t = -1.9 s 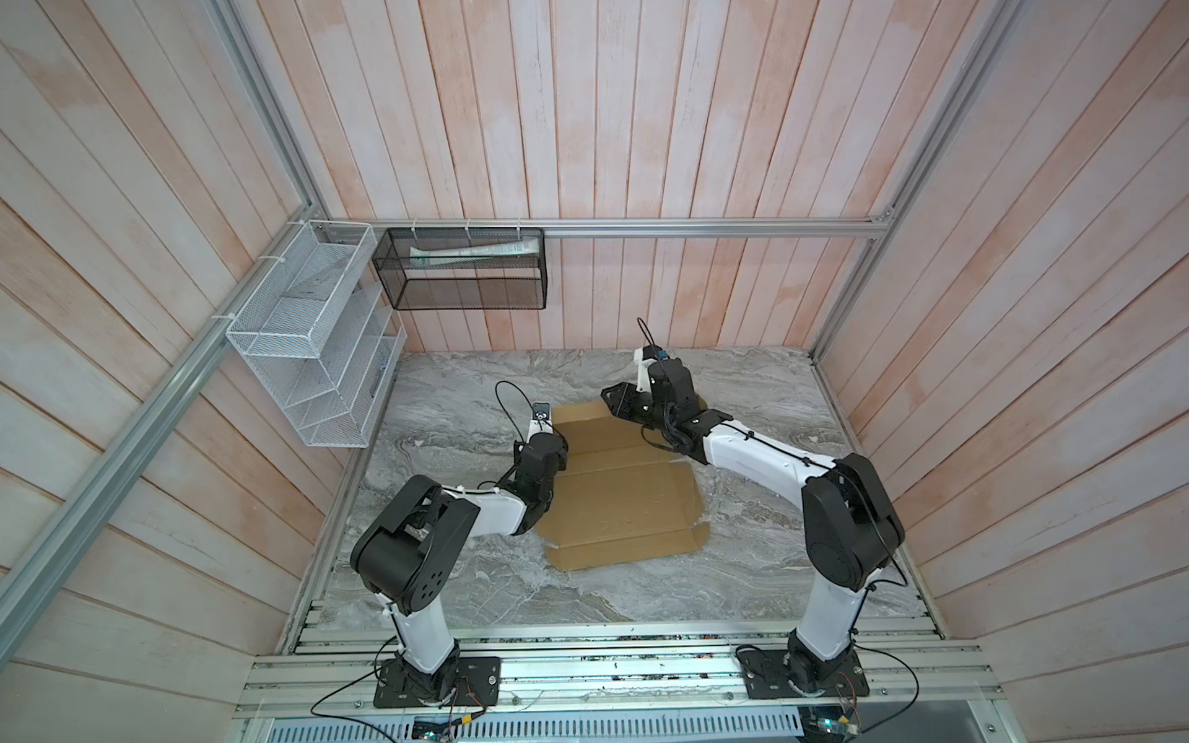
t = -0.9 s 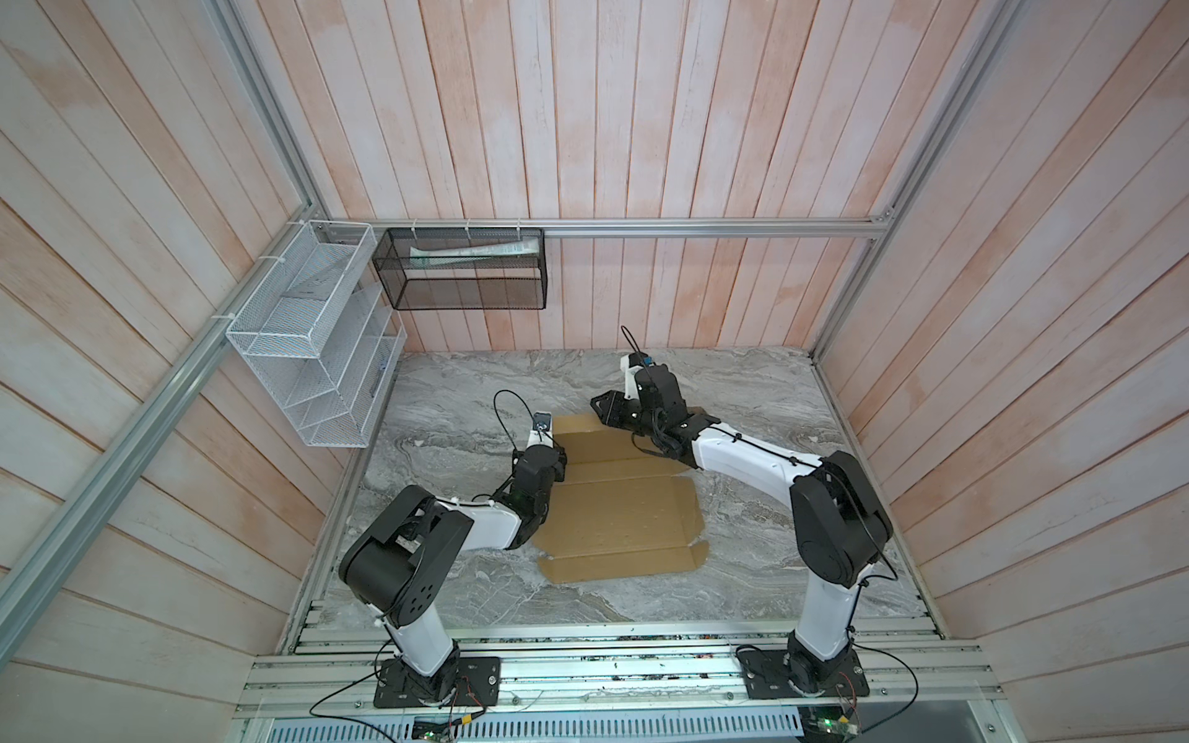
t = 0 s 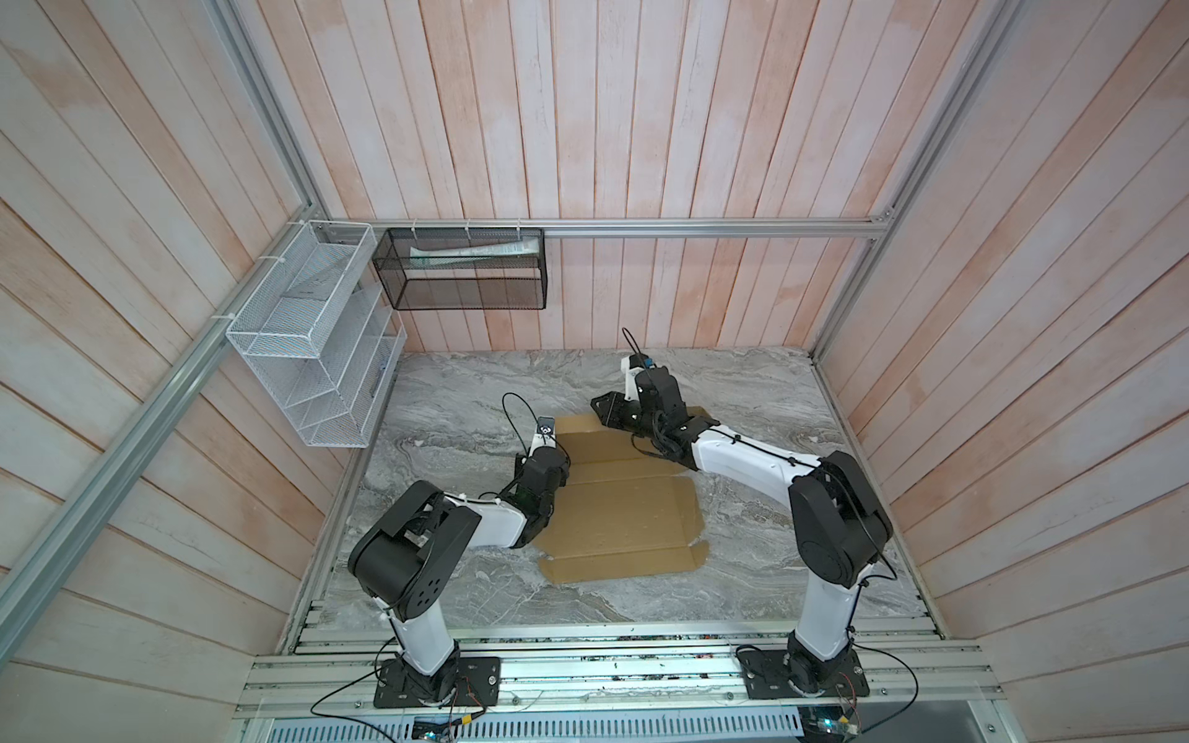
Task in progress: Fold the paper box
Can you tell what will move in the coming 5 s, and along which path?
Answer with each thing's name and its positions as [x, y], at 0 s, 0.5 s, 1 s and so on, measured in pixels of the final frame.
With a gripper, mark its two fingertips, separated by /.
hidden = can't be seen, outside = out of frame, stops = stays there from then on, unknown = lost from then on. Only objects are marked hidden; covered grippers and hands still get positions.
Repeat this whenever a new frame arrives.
robot's right gripper: [592, 402]/[599, 403] [592, 402]/[598, 403] [592, 401]/[600, 403] [592, 396]/[609, 398] [608, 381]/[632, 381] [651, 392]/[678, 395] [663, 407]/[689, 412] [658, 411]/[681, 417] [650, 412]/[672, 418] [644, 413]/[665, 419] [642, 414]/[662, 420]

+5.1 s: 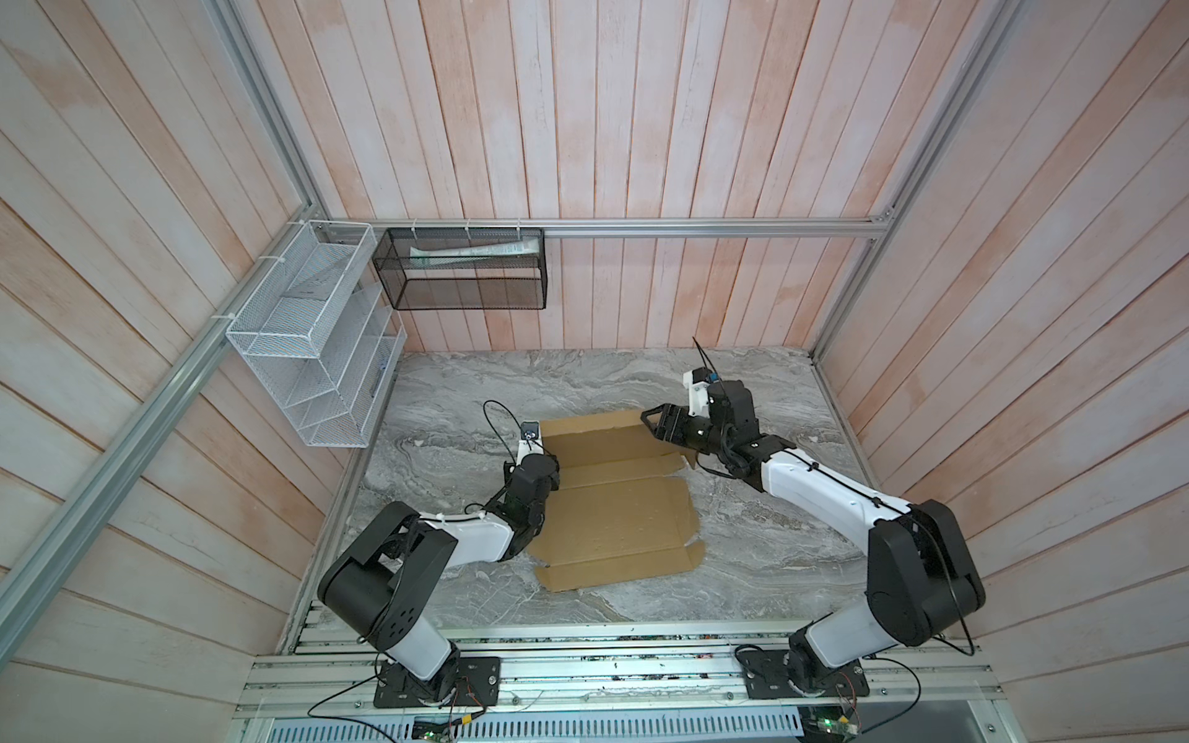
robot's right gripper: [644, 415]/[664, 421] [658, 435]/[680, 441] [652, 455]/[675, 458] [647, 461]/[671, 461] [650, 464]/[674, 464] [652, 460]/[677, 460] [651, 463]/[675, 463] [642, 462]/[665, 460] [628, 462]/[650, 459] [630, 464]/[653, 462] [643, 485]/[667, 482]

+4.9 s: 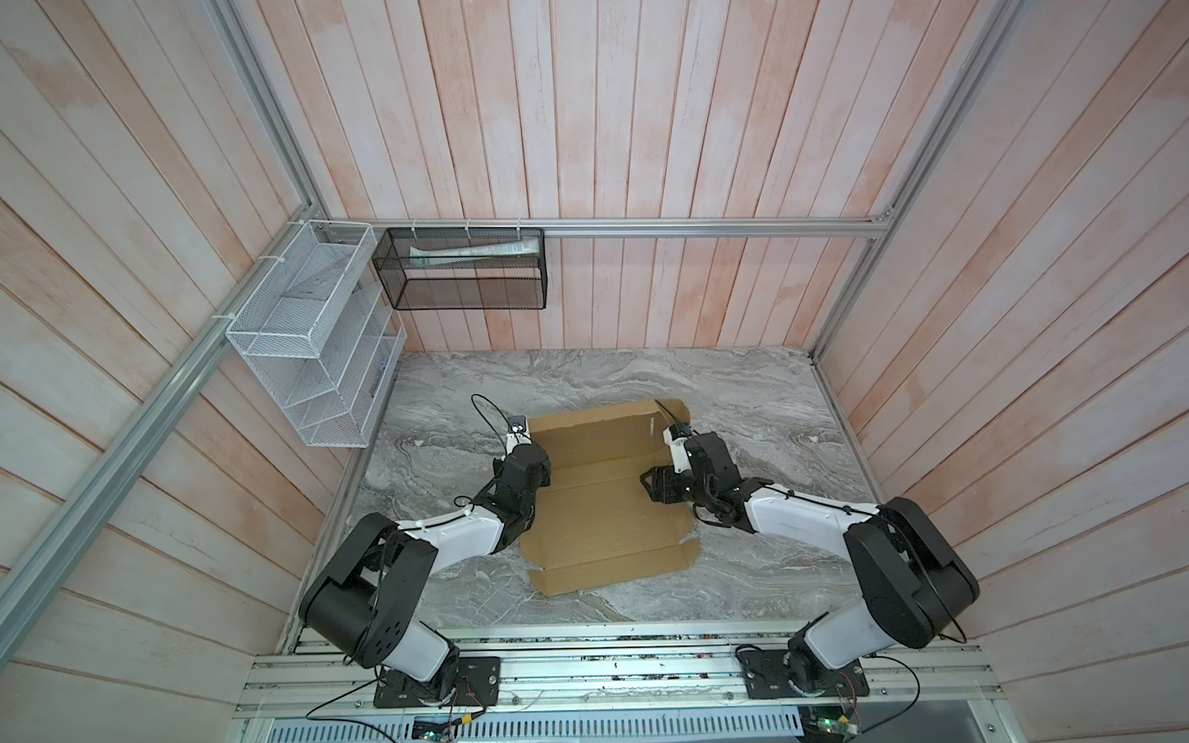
robot's right gripper: [641, 476]/[665, 474] [652, 500]/[677, 498] [649, 497]/[674, 496] [678, 442]/[702, 443] [721, 405]/[743, 411] [703, 421]/[723, 420] [693, 439]/[712, 432] [687, 445]/[704, 436] [680, 450]/[695, 441] stops

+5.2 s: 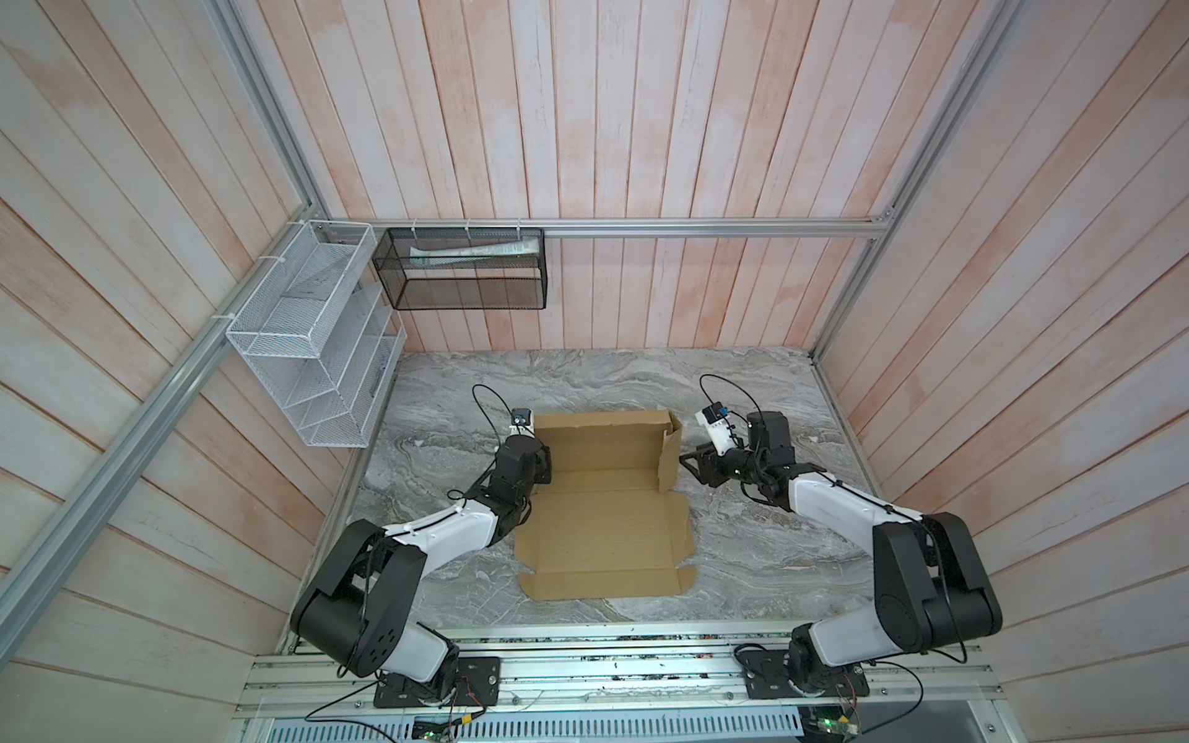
robot's right gripper: [681, 457]/[696, 449] [682, 459]/[694, 452] [682, 459]/[690, 454] [682, 459]/[687, 456] [680, 463]/[685, 460] [679, 466]/[684, 463] [678, 462]/[686, 457] [666, 446]/[674, 441] [658, 436]/[668, 431] [660, 426]/[670, 423] [655, 424]/[663, 422]

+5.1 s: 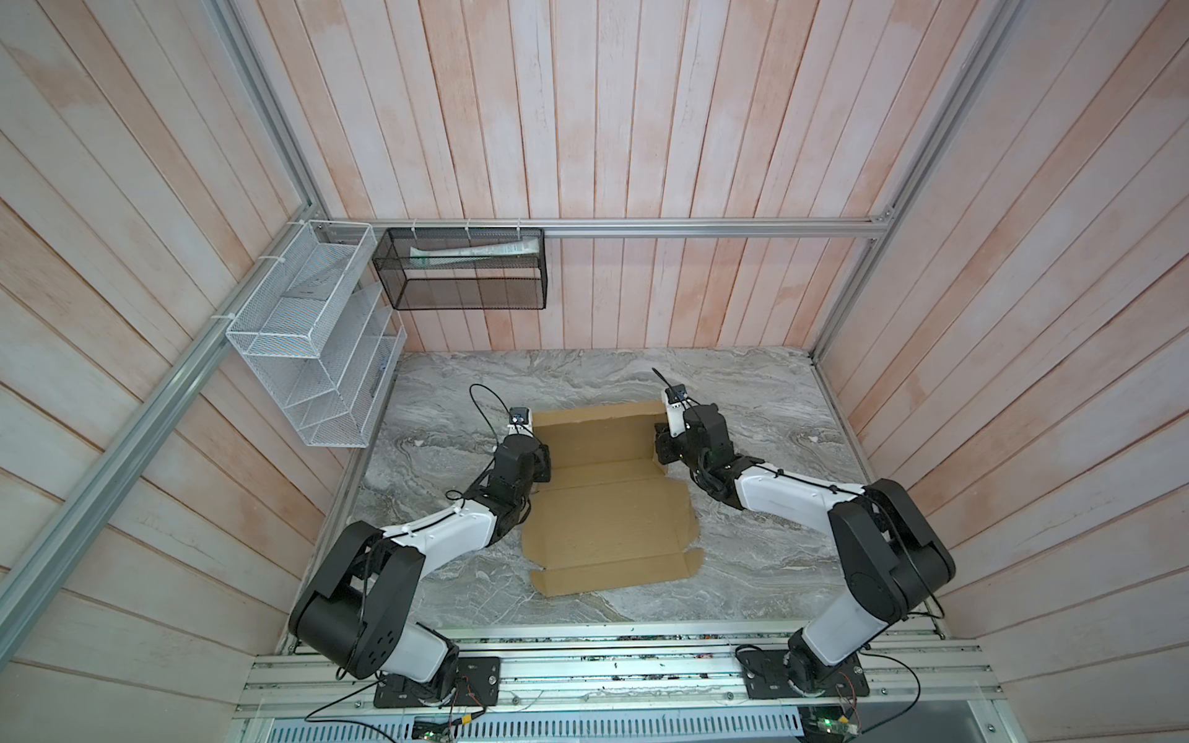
robot's right gripper: [655, 425]/[663, 422] [657, 427]/[663, 426] [657, 424]/[660, 423] [658, 424]/[660, 424] [655, 427]/[662, 425] [654, 428]/[664, 426] [652, 438]/[663, 436] [652, 446]/[659, 445] [655, 449]/[658, 449] [648, 450]/[660, 449] [645, 448]/[667, 445]

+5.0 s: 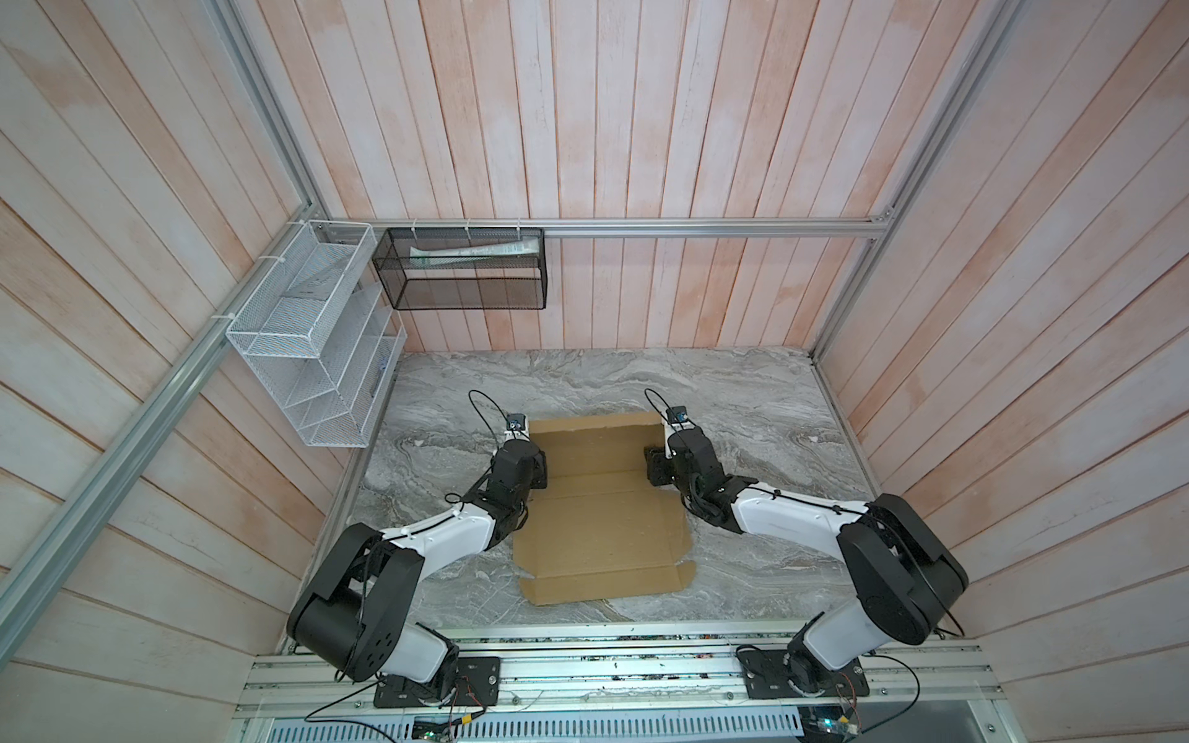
robot's right gripper: [645, 448]/[667, 445] [651, 439]/[675, 436] [660, 440]/[685, 437] [665, 437]/[691, 433] [663, 423]/[688, 419] [650, 422]/[674, 417] [636, 428]/[648, 425] [623, 434]/[630, 432] [618, 440]/[623, 439] [614, 444]/[618, 444] [609, 442]/[613, 441]

